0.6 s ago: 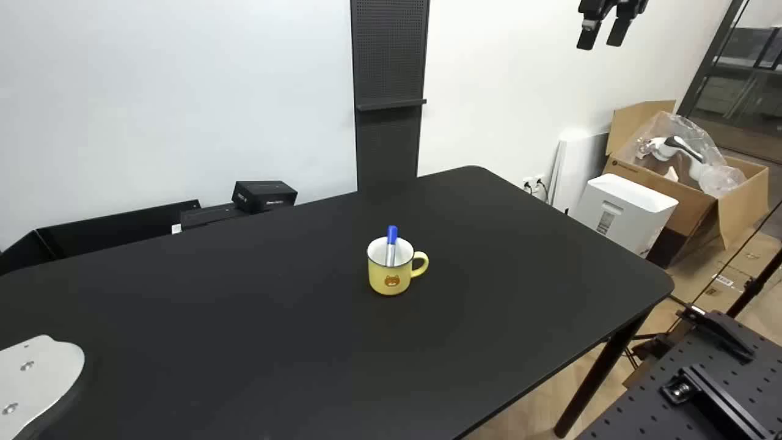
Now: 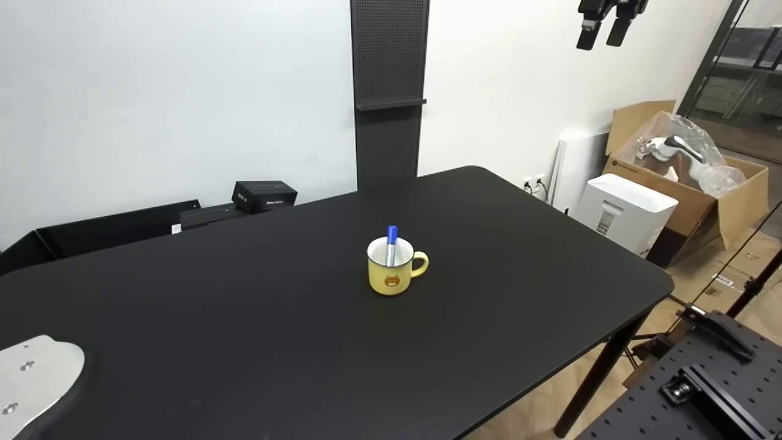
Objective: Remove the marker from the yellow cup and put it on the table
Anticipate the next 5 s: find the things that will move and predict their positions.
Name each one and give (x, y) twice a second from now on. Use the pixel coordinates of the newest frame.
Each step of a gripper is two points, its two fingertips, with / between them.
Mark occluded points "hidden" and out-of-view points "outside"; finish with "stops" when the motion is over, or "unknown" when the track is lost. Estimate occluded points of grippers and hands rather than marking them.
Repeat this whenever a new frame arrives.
gripper: (612, 43)/(585, 47) (612, 43)/(585, 47) (560, 55)/(532, 63) (480, 106)/(453, 118) (474, 110)/(447, 123) (432, 159)/(406, 176) (424, 165)/(398, 183) (413, 184)/(387, 203) (415, 203)/(390, 221) (414, 209)/(389, 227) (410, 221)/(385, 239)

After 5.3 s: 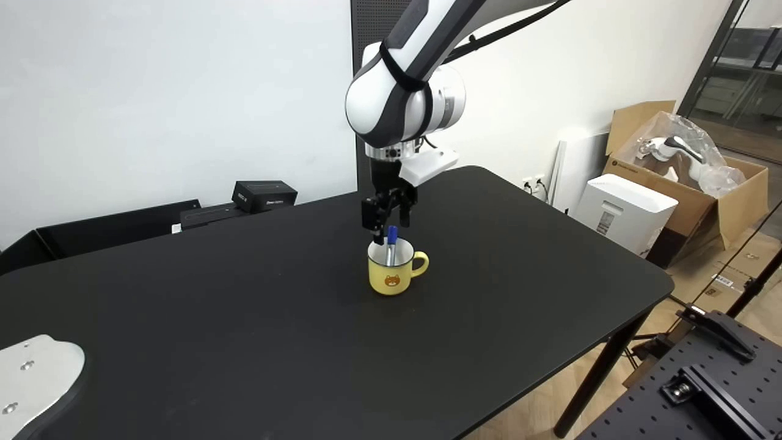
white marker with blue cap: (391, 254) (386, 253) (395, 248) (399, 233) (427, 206) (454, 196) (447, 224) (444, 245) (444, 257) stops
gripper: (404, 226)/(381, 243) (392, 233)/(380, 241) (389, 230)/(383, 234) (390, 211)/(385, 215) (417, 178)/(411, 180) (448, 173)/(441, 174) (441, 206)/(435, 207) (439, 226)/(432, 227) (439, 238)/(432, 239) stops

